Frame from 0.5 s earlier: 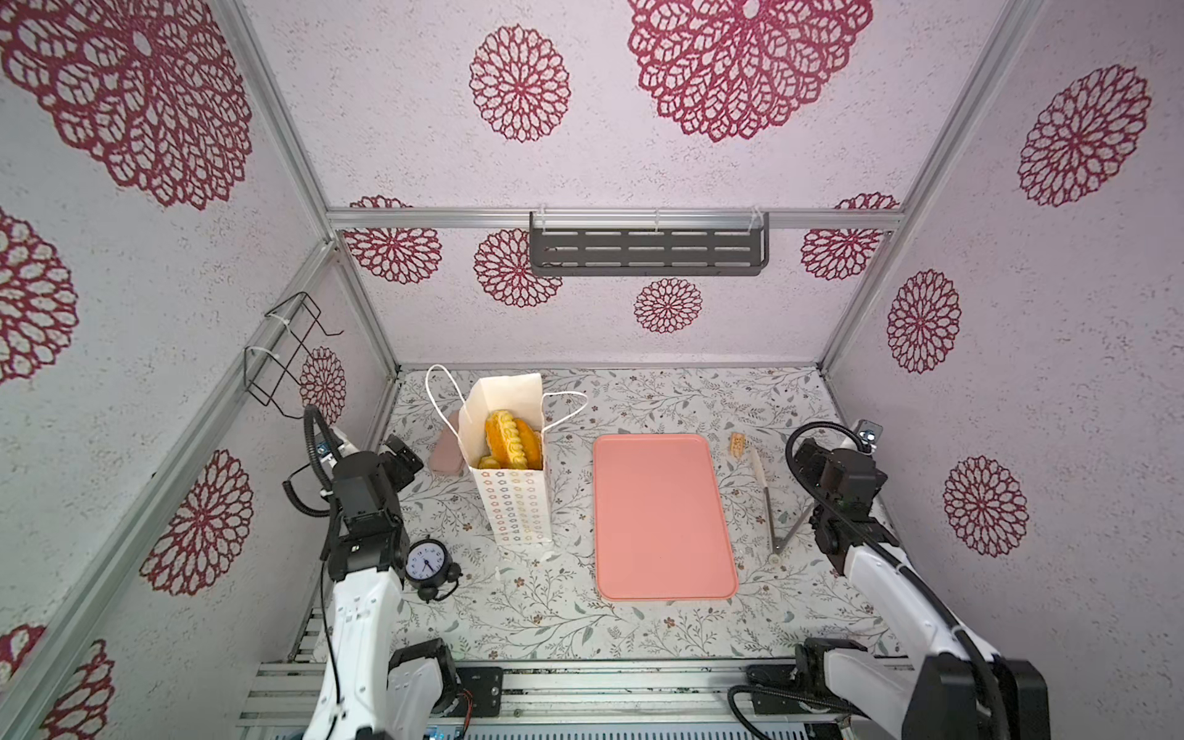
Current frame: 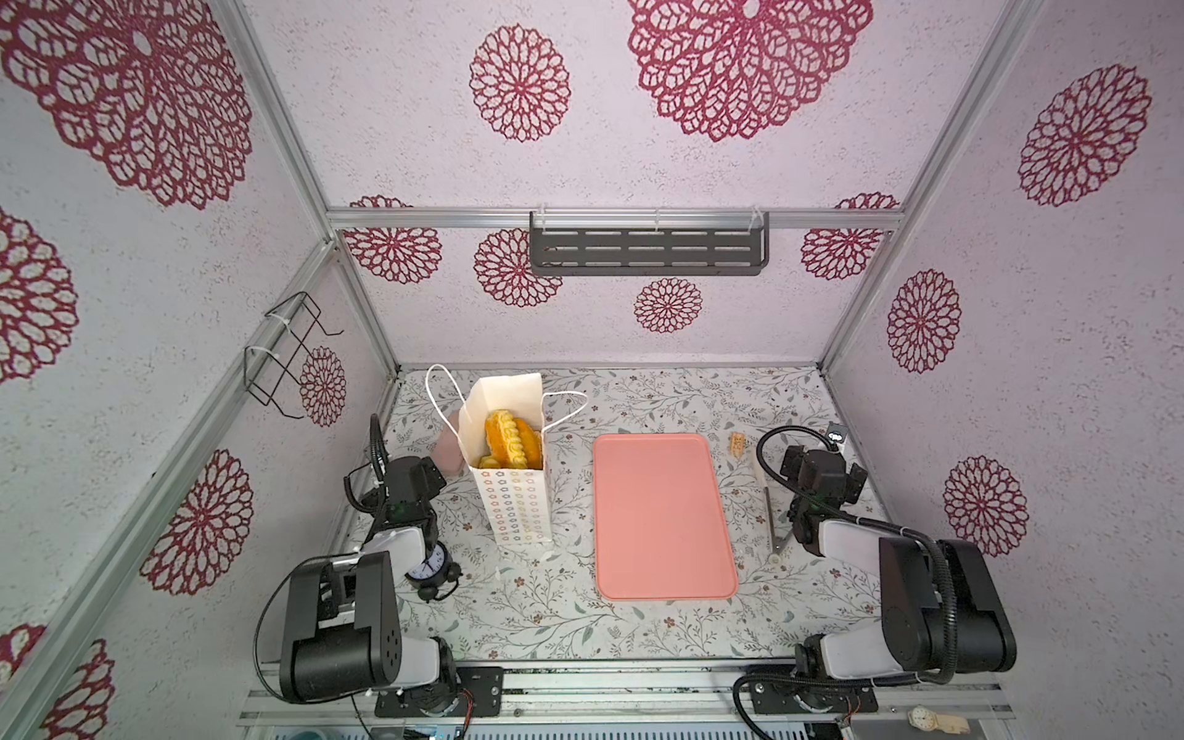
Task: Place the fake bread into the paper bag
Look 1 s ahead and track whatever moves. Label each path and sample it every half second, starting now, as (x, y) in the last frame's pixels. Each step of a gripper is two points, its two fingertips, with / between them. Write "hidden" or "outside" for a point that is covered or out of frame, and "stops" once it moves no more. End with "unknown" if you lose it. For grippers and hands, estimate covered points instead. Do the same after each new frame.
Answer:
robot's left gripper: (376, 491)/(418, 465) (394, 475)/(438, 456) (392, 470)/(437, 452)
robot's right gripper: (804, 449)/(853, 466) (796, 469)/(846, 485) (768, 471)/(816, 480)

